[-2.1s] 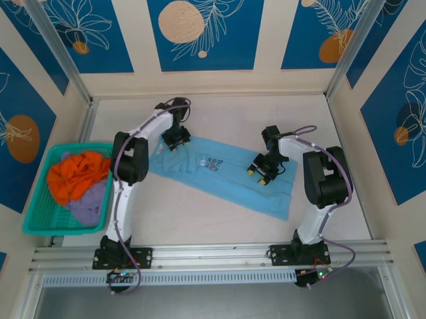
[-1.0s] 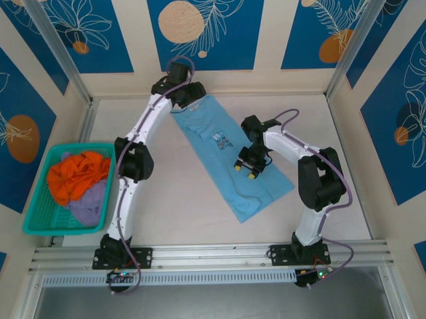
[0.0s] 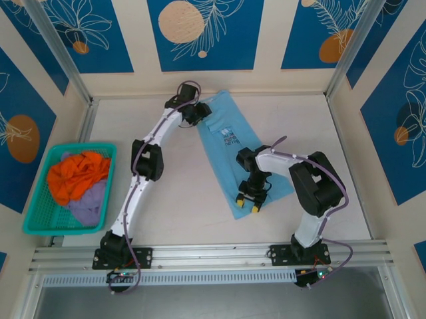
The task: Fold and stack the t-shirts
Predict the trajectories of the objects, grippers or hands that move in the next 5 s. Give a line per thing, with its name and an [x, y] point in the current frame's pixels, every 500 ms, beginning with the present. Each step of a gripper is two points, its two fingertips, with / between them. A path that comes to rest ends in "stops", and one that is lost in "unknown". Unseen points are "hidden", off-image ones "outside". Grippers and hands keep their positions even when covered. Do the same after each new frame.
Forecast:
light blue t-shirt: [239, 156] [238, 156] [238, 156] [233, 159] [221, 157] [219, 157] [219, 157] [219, 157] [220, 158] [222, 160] [222, 146]
robot's left gripper: [203, 120]/[210, 115] [204, 117]/[215, 108] [188, 112]/[205, 102] [173, 131]/[194, 123] [157, 140]/[177, 130] [164, 164]/[180, 156] [179, 207]/[188, 202] [183, 208]/[190, 204] [190, 206]/[190, 206] [192, 214]/[192, 214] [207, 156]/[207, 156]
robot's right gripper: [243, 207]/[253, 211] [242, 200]/[254, 207] [228, 191]/[236, 194] [218, 200]/[225, 203] [187, 196]/[196, 200] [213, 168]/[224, 175] [251, 201]/[259, 208] [248, 203]/[255, 208] [250, 207]/[251, 207] [253, 215]/[253, 215] [252, 164]/[252, 164]

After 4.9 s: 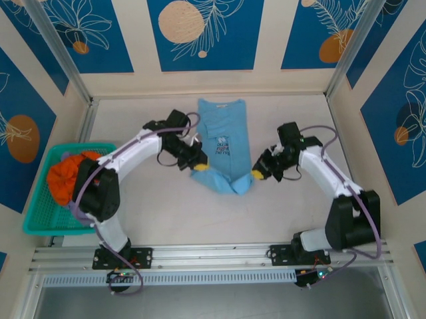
light blue t-shirt: [222, 148] [222, 140] [222, 138] [222, 138] [221, 139] [219, 144] [217, 150] [214, 155] stops
robot's left gripper: [208, 168]/[208, 168] [198, 139]/[198, 139] [194, 141]/[196, 138] [180, 130]/[187, 124] [206, 163]/[210, 161] [186, 192]/[193, 191] [209, 158]/[214, 155] [202, 161]/[206, 159] [185, 141]/[201, 131] [169, 186]/[180, 180] [170, 197]/[179, 191]
robot's right gripper: [253, 174]/[253, 175] [250, 144]/[251, 145] [248, 137]/[250, 139] [255, 139]/[260, 148] [238, 166]/[239, 168] [234, 188]/[237, 191] [227, 160]/[230, 162] [232, 160]/[235, 163] [234, 147]/[241, 157] [238, 186]/[247, 195] [238, 192]/[244, 197]

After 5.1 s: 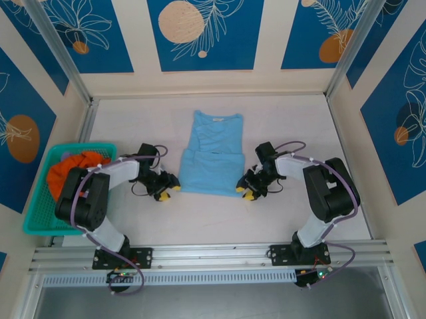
light blue t-shirt: [213, 156] [213, 156] [212, 160] [210, 168] [210, 164] [209, 153] [207, 148] [205, 149] [200, 158] [194, 169] [188, 180]
robot's left gripper: [171, 197]/[180, 190] [180, 192]/[184, 189] [178, 188]/[178, 188] [175, 209]/[175, 209] [187, 168]/[187, 168] [178, 131]/[179, 129] [166, 121]/[176, 110] [194, 151]/[201, 146] [184, 183]/[193, 179] [175, 168]/[184, 165] [171, 168]/[175, 167]
robot's right gripper: [237, 191]/[244, 196] [239, 192]/[241, 193] [241, 192]/[242, 192] [244, 207]/[245, 207] [243, 165]/[244, 165] [237, 132]/[238, 133] [244, 124]/[248, 132] [219, 154]/[221, 157] [222, 180]/[225, 182] [214, 167]/[220, 169] [196, 161]/[200, 162]

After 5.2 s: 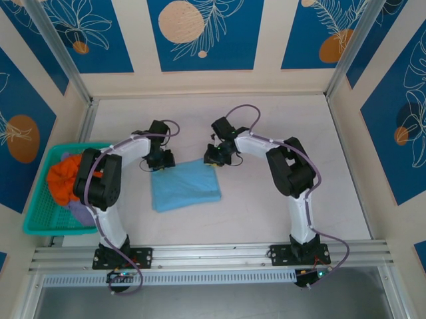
light blue t-shirt: [185, 185] [185, 184] [185, 183] [196, 177] [210, 169] [249, 150] [269, 141] [273, 136] [281, 125] [287, 116] [288, 114]
robot's left gripper: [163, 168]/[170, 166] [163, 162]/[169, 161] [153, 179]/[163, 177] [147, 170]/[169, 162] [139, 168]/[162, 160] [142, 168]/[165, 159] [144, 165]/[166, 156] [147, 164]/[169, 156] [147, 165]/[169, 157] [148, 163]/[170, 155] [146, 162]/[169, 155]
robot's right gripper: [206, 162]/[210, 163] [191, 165]/[194, 165] [194, 172]/[198, 173] [196, 161]/[210, 163] [193, 172]/[209, 173] [246, 145]/[260, 148] [260, 132]/[274, 136] [262, 157]/[275, 162] [282, 144]/[296, 146] [307, 129]/[322, 131] [287, 135]/[301, 138]

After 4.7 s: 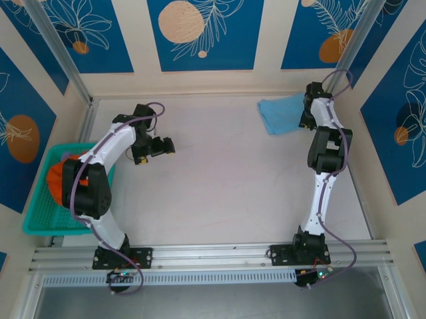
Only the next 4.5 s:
robot's left gripper: [148, 161]/[170, 154] [145, 165]/[168, 158] [141, 165]/[164, 155] [121, 143]/[144, 129] [107, 124]/[130, 113] [127, 145]/[150, 145] [131, 151]/[153, 153] stops
robot's right gripper: [307, 127]/[322, 129] [280, 131]/[293, 135] [273, 124]/[283, 131] [272, 111]/[286, 124] [283, 134]/[301, 147] [278, 156]/[300, 162] [273, 154]/[295, 157] [276, 144]/[297, 147] [269, 146]/[291, 145] [270, 146]/[291, 145]

